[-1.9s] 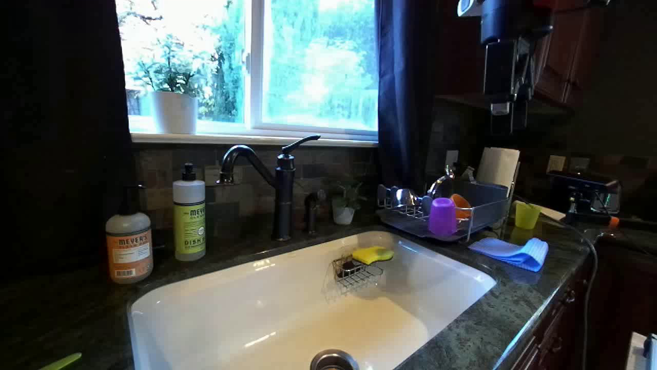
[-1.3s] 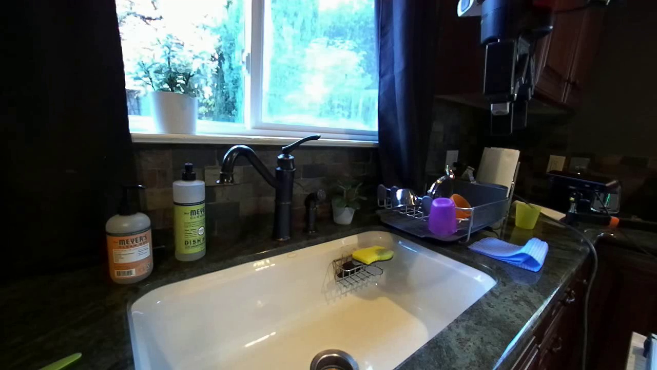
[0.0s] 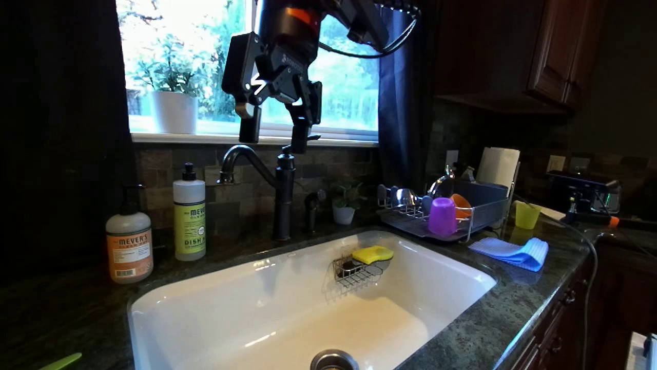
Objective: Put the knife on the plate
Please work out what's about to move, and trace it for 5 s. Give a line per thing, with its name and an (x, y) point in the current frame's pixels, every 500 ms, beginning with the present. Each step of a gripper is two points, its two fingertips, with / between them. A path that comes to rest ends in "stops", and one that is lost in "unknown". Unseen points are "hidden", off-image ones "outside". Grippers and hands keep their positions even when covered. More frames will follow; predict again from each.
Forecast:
gripper: (297, 154)/(252, 146) (268, 144)/(230, 139) (221, 172)/(195, 176) (128, 176)/(95, 193) (124, 184)/(108, 204) (84, 234)/(97, 261) outside/(26, 321) outside/(37, 323) outside/(22, 369) outside outside

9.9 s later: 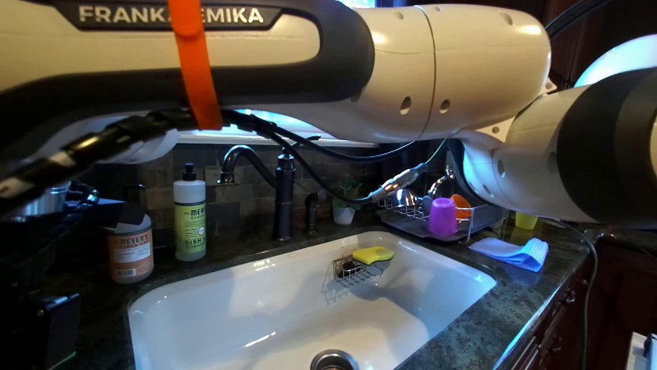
green plastic knife: (50, 362) hidden hidden (50, 362) (50, 362) (50, 362) (50, 362) (53, 361) (59, 361) (43, 349) hidden

